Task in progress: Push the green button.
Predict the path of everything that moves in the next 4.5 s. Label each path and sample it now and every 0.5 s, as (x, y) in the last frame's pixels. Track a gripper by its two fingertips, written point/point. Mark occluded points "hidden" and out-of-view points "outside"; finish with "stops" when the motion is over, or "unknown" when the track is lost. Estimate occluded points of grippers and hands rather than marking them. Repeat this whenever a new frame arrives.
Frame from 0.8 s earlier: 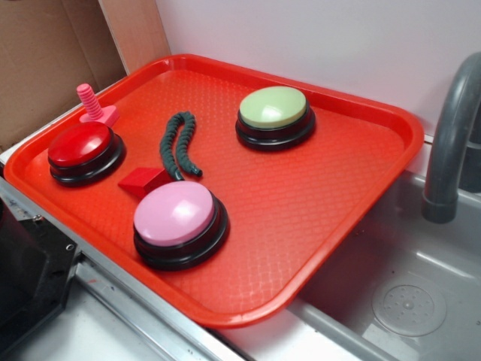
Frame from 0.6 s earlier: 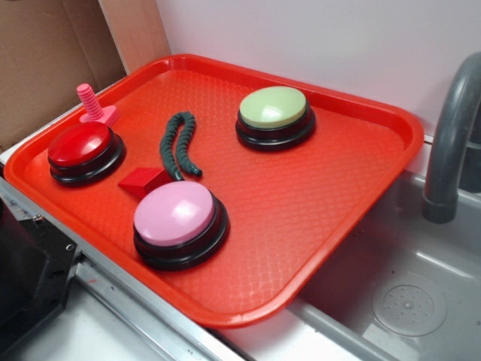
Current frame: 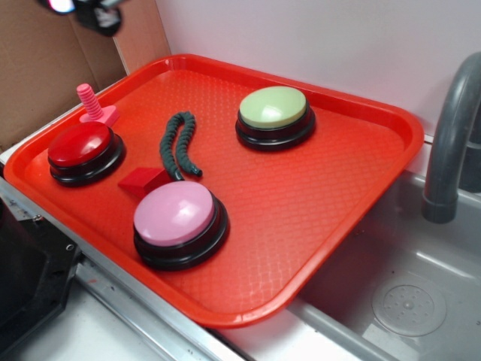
robot's right gripper: (68, 15)/(106, 29) (157, 39)/(196, 57) (210, 59)/(239, 83) (208, 59)/(237, 81) (259, 93)/(297, 117) (247, 101)/(284, 118) (222, 82)/(254, 106) (203, 55)/(238, 79) (188, 45)/(223, 69) (166, 40)/(202, 63)

